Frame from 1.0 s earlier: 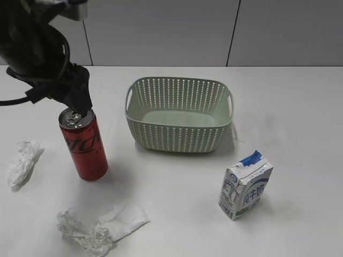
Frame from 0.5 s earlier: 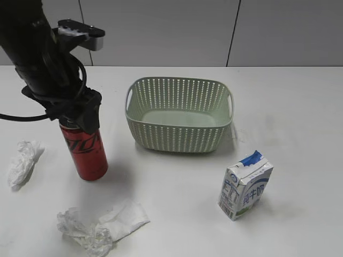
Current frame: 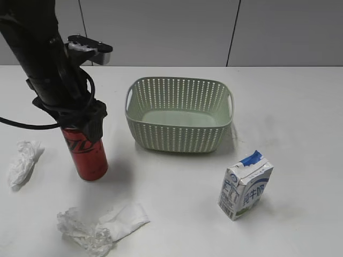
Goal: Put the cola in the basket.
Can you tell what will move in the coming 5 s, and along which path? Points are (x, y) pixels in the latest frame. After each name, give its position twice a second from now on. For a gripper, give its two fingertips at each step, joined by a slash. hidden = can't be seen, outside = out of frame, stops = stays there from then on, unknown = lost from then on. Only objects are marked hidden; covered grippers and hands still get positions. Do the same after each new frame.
red cola can: (84, 145) (87, 118) (109, 62) (159, 58) (176, 98) (182, 105) stops
robot's left gripper: (74, 127)/(96, 141) (70, 112)/(91, 125) (85, 29)/(109, 39) (163, 36)/(185, 48) (173, 88)/(191, 100) (176, 70)/(202, 84) outside outside outside outside outside

